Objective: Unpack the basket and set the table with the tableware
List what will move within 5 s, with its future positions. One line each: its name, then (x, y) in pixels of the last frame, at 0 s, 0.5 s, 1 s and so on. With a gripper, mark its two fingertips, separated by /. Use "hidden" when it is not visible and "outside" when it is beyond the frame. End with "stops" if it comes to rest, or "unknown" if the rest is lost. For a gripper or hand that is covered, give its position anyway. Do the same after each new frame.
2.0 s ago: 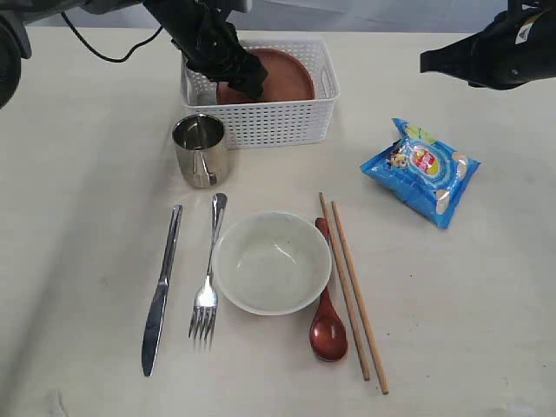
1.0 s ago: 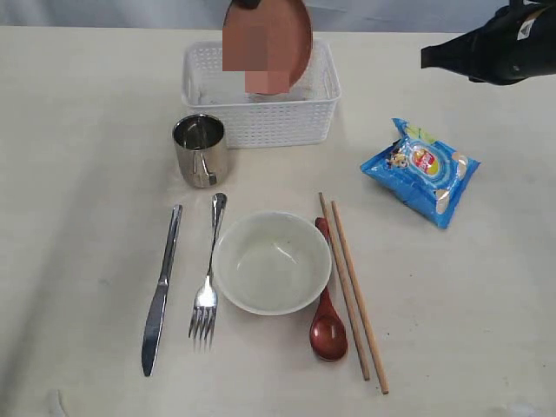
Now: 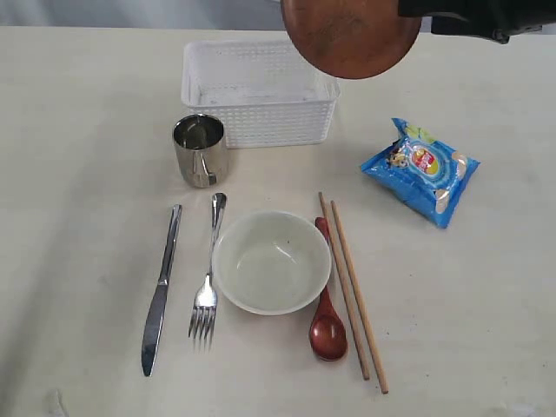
brown wooden plate: (351, 16) (381, 20) (365, 42) (370, 139) (354, 146) (325, 136) (314, 139) (316, 148) (309, 150) stops
white plastic basket: (260, 92) (260, 92) (260, 92) (260, 92) (260, 92) (256, 83) (253, 78) stops
blue chip bag: (421, 172) (421, 172) (421, 172) (421, 172) (421, 172) (421, 172) (426, 169) (435, 164) (439, 166) stops
robot's right gripper: (394, 9)/(427, 25) (388, 8)/(410, 19) (394, 34)/(402, 40) (406, 151)/(415, 159) (382, 143)/(391, 152) (362, 131)/(370, 141) (336, 141)/(344, 150) (330, 137)/(359, 168) (327, 122)/(361, 154) (399, 105)/(445, 127) (403, 114)/(450, 128)

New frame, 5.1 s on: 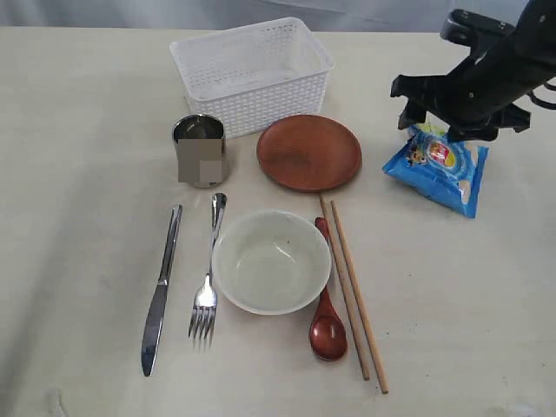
blue chip bag: (439, 166) (440, 160) (396, 138) (363, 142) (330, 146) (316, 148) (311, 155) stops
robot's left gripper: outside outside outside outside outside (245, 32)/(246, 32) (219, 20)/(220, 20) (215, 14)/(216, 14) (217, 10)/(218, 10) (168, 26)/(168, 26) (162, 37)/(162, 37)
robot's right gripper: (404, 120)/(450, 133) (424, 145)/(439, 148) (397, 120)/(405, 120) (320, 112)/(328, 112) (310, 91)/(355, 80) (321, 122)/(321, 121) (311, 139)/(311, 139) (310, 141)/(310, 141) (380, 79)/(380, 79) (395, 190)/(403, 188) (356, 237)/(373, 232)

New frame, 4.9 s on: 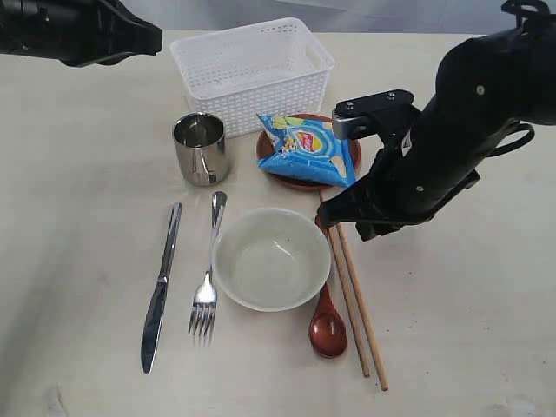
wooden chopstick: (359, 296) (359, 296) (359, 296) (359, 296) (364, 295) (397, 288) (430, 275) (443, 249) (444, 238) (427, 240) (363, 247)
robot's right gripper: (363, 233)/(380, 228) (351, 245)/(368, 240) (351, 245)/(368, 240) (345, 251)/(372, 243) (345, 259)/(372, 251) (375, 255)/(380, 254) (414, 244)/(419, 243) (430, 196)/(435, 195) (430, 196)/(435, 195) (429, 193)/(435, 193) (367, 199)/(372, 200)

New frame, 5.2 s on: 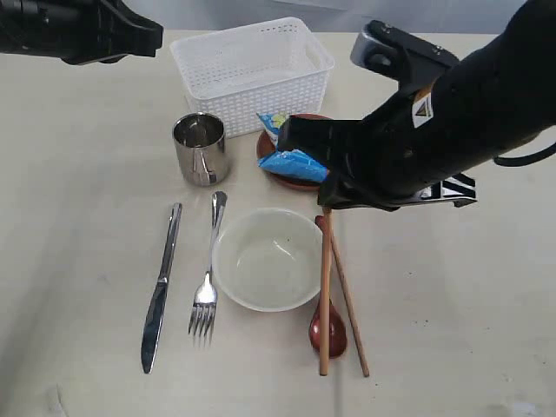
wooden chopstick: (327, 250) (284, 278) (254, 296) (266, 275) (268, 257) (266, 261) (266, 262) (266, 262) (266, 262) (266, 262) (260, 260)
robot's right gripper: (329, 198)/(334, 200) (298, 229)/(304, 230) (255, 256)/(260, 257) (263, 226)/(268, 227) (268, 219)/(273, 220) (267, 221)/(274, 222) (261, 193)/(299, 201) (378, 212)/(420, 214) (354, 264)/(391, 265) (339, 272)/(375, 273) (325, 258)/(360, 260)

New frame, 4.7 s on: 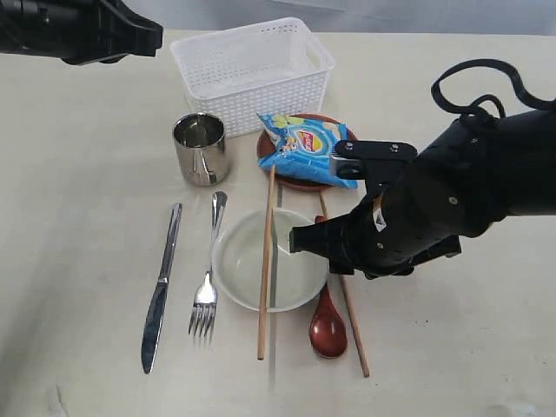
wooden chopstick: (266, 262) (256, 260) (243, 257) stops
wooden chopstick: (343, 285) (343, 285) (343, 285) (343, 285) (343, 285) (343, 285) (344, 284) (347, 281) (376, 286) (293, 245) (269, 244)
white bowl: (271, 260) (263, 257) (259, 255) stops
robot's right gripper: (332, 264)/(367, 265) (321, 255)/(356, 258) (318, 253)/(352, 257) (344, 273)/(380, 271) (341, 278)/(377, 276) (344, 289)/(379, 287) (338, 282)/(367, 281) (347, 284)/(355, 285) (373, 284)/(378, 285) (295, 242)/(300, 243) (259, 238)/(263, 239)

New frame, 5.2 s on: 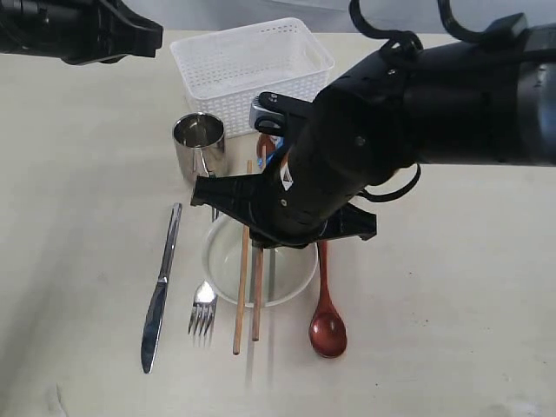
wooden chopstick: (260, 243) (266, 250) (269, 253) (270, 253) (265, 253) (260, 254) stops
robot's right gripper: (259, 239)/(264, 240) (258, 248)/(272, 251) (234, 225)/(270, 232) (231, 236)/(280, 243) (238, 239)/(275, 247) (249, 240)/(267, 244) (227, 175)/(283, 182) (304, 55)/(304, 55) outside outside outside

